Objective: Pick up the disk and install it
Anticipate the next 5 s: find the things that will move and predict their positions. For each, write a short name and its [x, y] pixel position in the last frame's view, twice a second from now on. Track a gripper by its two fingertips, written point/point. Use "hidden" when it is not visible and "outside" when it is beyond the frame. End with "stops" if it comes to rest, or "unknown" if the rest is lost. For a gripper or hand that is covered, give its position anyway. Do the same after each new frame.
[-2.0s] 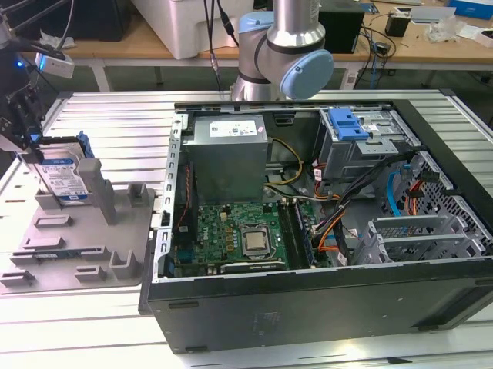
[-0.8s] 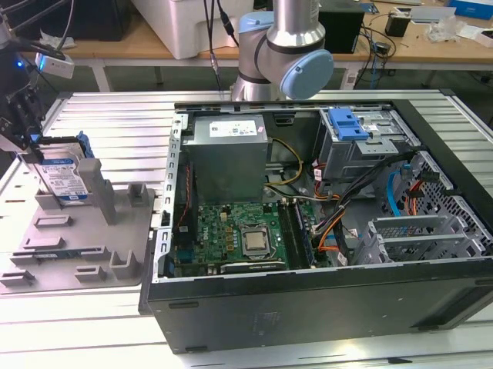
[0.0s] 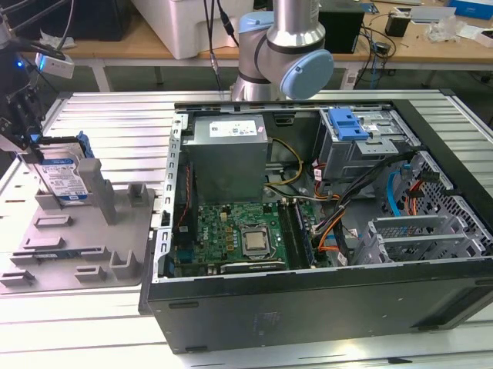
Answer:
hard drive in blue caddy: [62, 171] [60, 167] [58, 163] [55, 158] [52, 153] [48, 147] [44, 138] [41, 132] [37, 125] [32, 114] [26, 99]
gripper: [39, 154]/[33, 165] [37, 151]/[31, 162] [33, 145]/[27, 156] [30, 141]/[24, 151] [27, 135]/[20, 145] [22, 126]/[14, 137] [17, 118]/[9, 128] [12, 110]/[4, 121] [7, 102]/outside [0, 91]/outside outside

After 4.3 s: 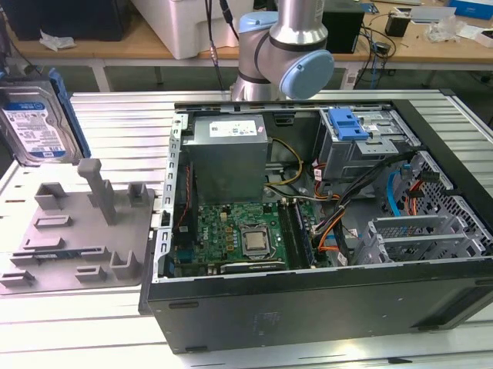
hard drive in blue caddy: [35, 120] [28, 105] [22, 91] [16, 77] [12, 69] [11, 68] [11, 67] [14, 66] [22, 66] [29, 65] [41, 69]
gripper: [3, 96]/outside outside outside outside outside outside outside outside outside outside [3, 39]/outside

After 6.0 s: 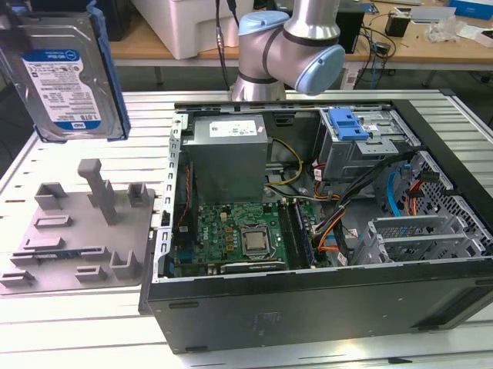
hard drive in blue caddy: [65, 78] [85, 82] [100, 86] [115, 90] [137, 94] [160, 98] [190, 104] [225, 111] [264, 117] [299, 124] [335, 128]
gripper: [30, 46]/[20, 56] [51, 49]/[41, 60] [71, 53]/[62, 64] [91, 57]/[83, 68] [112, 61]/[106, 73] [133, 65]/[128, 78] [158, 69]/[155, 83] [199, 75]/[199, 90] [235, 81]/[238, 96] [270, 86]/[275, 103] [305, 92]/[313, 109]

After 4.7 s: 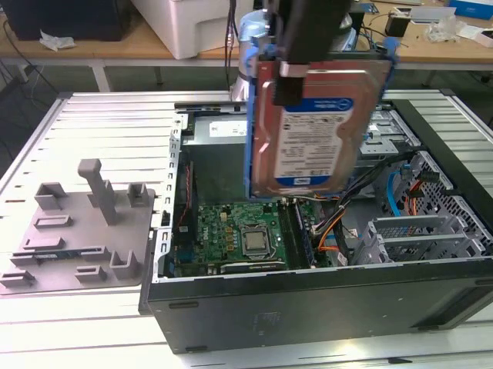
hard drive in blue caddy: [313, 126] [343, 129] [344, 129] [345, 129] [347, 129] [351, 129] [362, 129] [380, 129] [400, 129] [416, 130] [440, 130]
gripper: [284, 89]/[290, 105] [309, 92]/[318, 109] [310, 92]/[318, 109] [310, 92]/[318, 109] [310, 92]/[318, 109] [316, 92]/[326, 109] [330, 92]/[340, 109] [351, 92]/[363, 109] [372, 92]/[385, 109] [392, 92]/[407, 109] [414, 92]/[431, 109]

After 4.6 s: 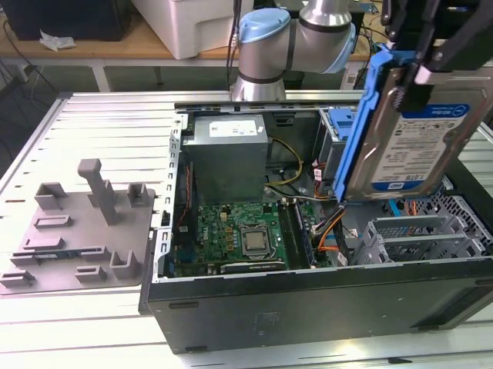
hard drive in blue caddy: [419, 130] [446, 130] [469, 130] [484, 130] [486, 130] [486, 130] [486, 130] [484, 130] [482, 131] stops
gripper: [396, 92]/[411, 109] [421, 92]/[438, 109] [449, 92]/[468, 109] [462, 92]/[482, 109] [462, 93]/[482, 109] [462, 93]/[482, 110] [462, 93]/[481, 110] [459, 92]/[478, 108] [457, 94]/[476, 110] [456, 96]/[474, 112] [453, 97]/[472, 113]

